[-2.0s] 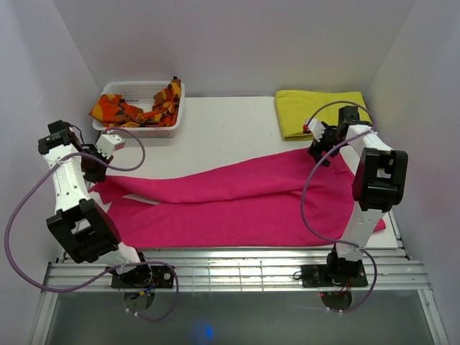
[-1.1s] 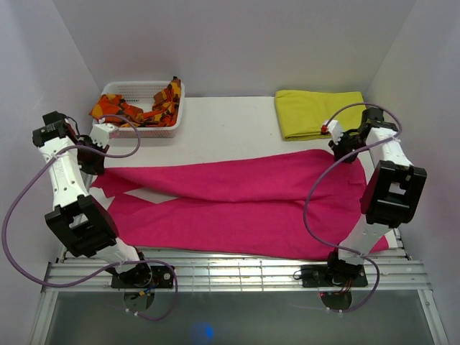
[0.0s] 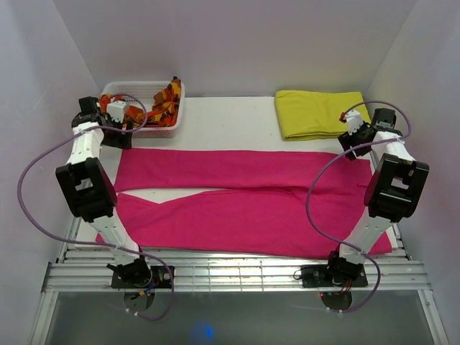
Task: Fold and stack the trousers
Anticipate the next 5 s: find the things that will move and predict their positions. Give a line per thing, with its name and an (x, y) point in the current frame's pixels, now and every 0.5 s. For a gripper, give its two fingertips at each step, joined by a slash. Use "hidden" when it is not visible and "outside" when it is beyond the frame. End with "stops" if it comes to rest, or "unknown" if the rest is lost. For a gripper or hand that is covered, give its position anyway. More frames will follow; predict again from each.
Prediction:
robot's left gripper: (112, 142)/(131, 147) (121, 170)/(136, 171) (110, 182)/(123, 178) (121, 181)/(121, 181) (104, 175)/(119, 169) (121, 189)/(127, 184) (119, 170)/(119, 170) (119, 173)/(119, 173) (113, 179)/(120, 174) (104, 189)/(116, 189) (122, 211)/(122, 211)
robot's right gripper: (347, 155)/(360, 147) (352, 175)/(363, 167) (347, 198)/(357, 191) (348, 197)/(358, 190) (350, 196)/(360, 188) (350, 195)/(360, 188) (352, 193)/(361, 187) (351, 190)/(361, 183) (346, 167)/(357, 159) (332, 197)/(339, 189) (339, 212)/(345, 205)

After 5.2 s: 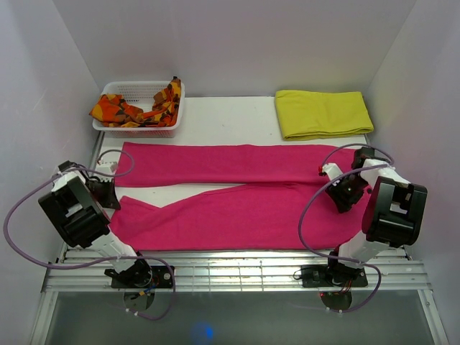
robot's left gripper: (120, 207)/(120, 207) (100, 182)/(121, 184) (104, 200)/(120, 199) (105, 143)/(121, 147) (126, 147)/(138, 146) (129, 149)/(141, 146) (136, 149)/(136, 149) (133, 152)/(133, 152) (124, 156)/(130, 153) (124, 152)/(134, 149) (128, 152)/(132, 151)
robot's right gripper: (341, 212)/(348, 204) (349, 209)/(357, 202) (353, 208)/(362, 201) (351, 158)/(361, 150) (358, 153)/(367, 150) (374, 142)/(392, 140) (358, 152)/(377, 151) (363, 156)/(365, 156) (356, 159)/(358, 159) stops

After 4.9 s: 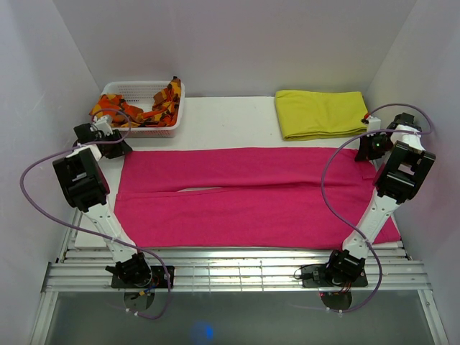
pink trousers: (252, 200) (252, 201) (250, 189) (250, 190) (247, 216) stops
robot's left gripper: (126, 151)/(133, 150) (130, 152)/(130, 152) (114, 132)/(114, 132) (99, 148)/(99, 148) (117, 204)/(117, 204) (103, 210)/(108, 215) (103, 180)/(115, 189) (131, 182)/(139, 188) (132, 184)/(134, 185) (130, 191)/(141, 196) (141, 198)/(141, 198)
robot's right gripper: (356, 161)/(358, 160) (357, 161)/(358, 161) (355, 144)/(356, 143) (369, 153)/(370, 151) (368, 206)/(369, 205) (380, 220)/(392, 202) (373, 188)/(383, 169) (339, 205)/(340, 185) (342, 209)/(342, 209) (346, 209)/(345, 190) (346, 194)/(349, 181)

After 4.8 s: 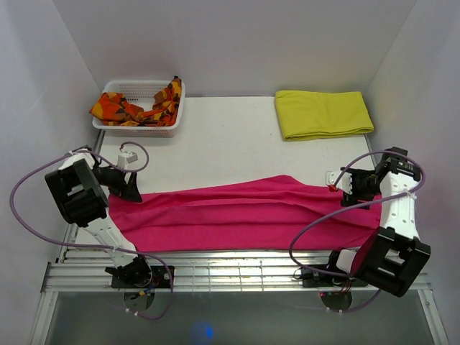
pink trousers: (249, 218) (249, 214) (243, 188) stops
robot's left gripper: (133, 195)/(142, 200) (141, 190)/(141, 190) (136, 163)/(137, 163) (108, 144)/(119, 153) (113, 170)/(117, 180) (115, 178)/(116, 180) (118, 193)/(119, 197) (109, 168)/(112, 180) (111, 173)/(114, 185) (109, 181)/(109, 181) (112, 208)/(112, 208)
robot's right gripper: (348, 203)/(348, 183) (341, 201)/(344, 191) (325, 179)/(329, 171) (339, 176)/(345, 158) (340, 188)/(344, 170) (341, 190)/(346, 172) (335, 194)/(339, 176) (315, 186)/(319, 168) (314, 185)/(316, 178) (317, 181)/(317, 181) (324, 204)/(324, 203)

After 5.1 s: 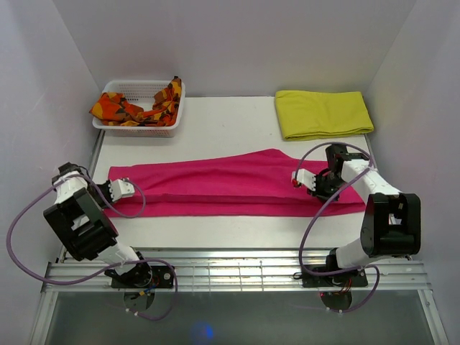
robot's left gripper: (111, 206)/(111, 206) (112, 209)/(112, 209) (99, 191)/(100, 193) (110, 207)/(111, 213) (115, 222)/(115, 222) (134, 160)/(138, 181) (224, 191)/(225, 207) (239, 200)/(239, 212) (238, 211)/(238, 214) stops
robot's right gripper: (323, 201)/(323, 201) (325, 213)/(325, 212) (323, 197)/(323, 197) (324, 212)/(324, 212) (324, 214)/(324, 213) (332, 192)/(338, 176) (376, 197)/(391, 196) (375, 202)/(379, 203) (372, 203)/(377, 205) (371, 205)/(383, 208) (374, 205)/(375, 205)

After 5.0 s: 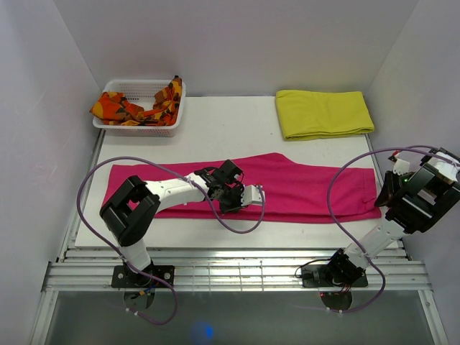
robot's left gripper: (237, 212)/(237, 212) (234, 212)/(234, 212) (230, 220)/(230, 220) (232, 220)/(232, 220) (234, 219)/(234, 219) (234, 219)/(234, 219) (212, 195)/(216, 210) (111, 185)/(130, 183) (98, 201)/(113, 195) (113, 198)/(114, 198) (100, 179)/(100, 179)
robot's right gripper: (375, 205)/(376, 205) (376, 206)/(376, 206) (370, 212)/(383, 216) (369, 214)/(370, 214) (373, 212)/(373, 212) (377, 219)/(378, 219) (371, 217)/(384, 223) (356, 193)/(374, 189) (336, 183)/(353, 178) stops

